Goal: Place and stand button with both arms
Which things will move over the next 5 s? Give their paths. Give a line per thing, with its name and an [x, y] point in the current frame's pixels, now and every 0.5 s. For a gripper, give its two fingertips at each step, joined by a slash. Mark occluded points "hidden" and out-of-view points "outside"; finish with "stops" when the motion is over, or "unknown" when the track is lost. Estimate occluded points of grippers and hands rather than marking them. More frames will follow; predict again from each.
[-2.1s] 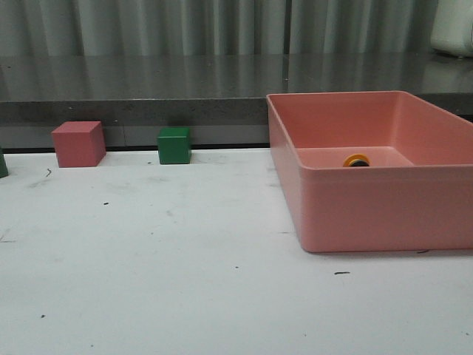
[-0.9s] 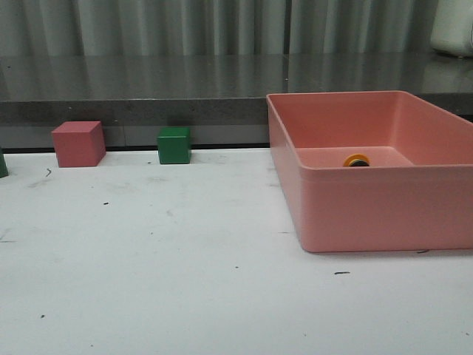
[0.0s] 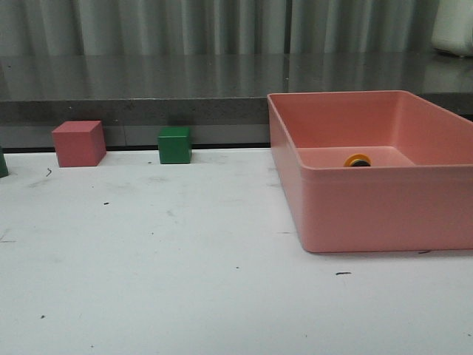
yellow-capped push button: [367, 177] [367, 177] [367, 177] [367, 177] hidden [378, 144] [307, 58] [200, 116] [135, 198] [133, 217] [129, 217]
robot's right gripper: outside outside [425, 33]/outside [341, 136]/[389, 142] [347, 182]/[392, 190] [357, 173]/[385, 177] [301, 50]/[331, 57] [76, 118]/[120, 126] [122, 206]/[156, 208] [113, 225]/[147, 229] [109, 173]/[163, 177]

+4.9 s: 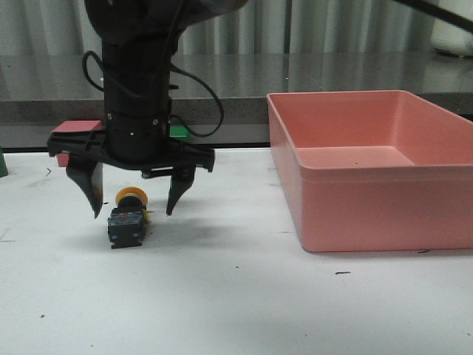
robot's left gripper: outside outside outside outside outside outside outside outside/[40, 52] [81, 173]/[137, 163] [107, 211]/[156, 205] [108, 213]/[150, 209]
robot's right gripper: [108, 203]/[162, 208] [132, 113]/[135, 113] [206, 21]/[206, 21] outside outside stops

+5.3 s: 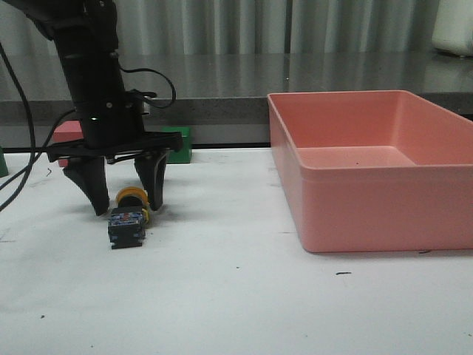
yellow-capped push button: [129, 217] [123, 219] [116, 160] [102, 126] [88, 147] [84, 187] [81, 197] stops
robot's left gripper: [110, 214]/[151, 211] [118, 218]/[142, 216] [123, 175]/[146, 173] [89, 106]/[113, 107] [73, 112]/[96, 114] [84, 154]/[106, 161] [81, 173]/[103, 180] [75, 174]/[110, 188] [49, 74]/[93, 85] outside outside

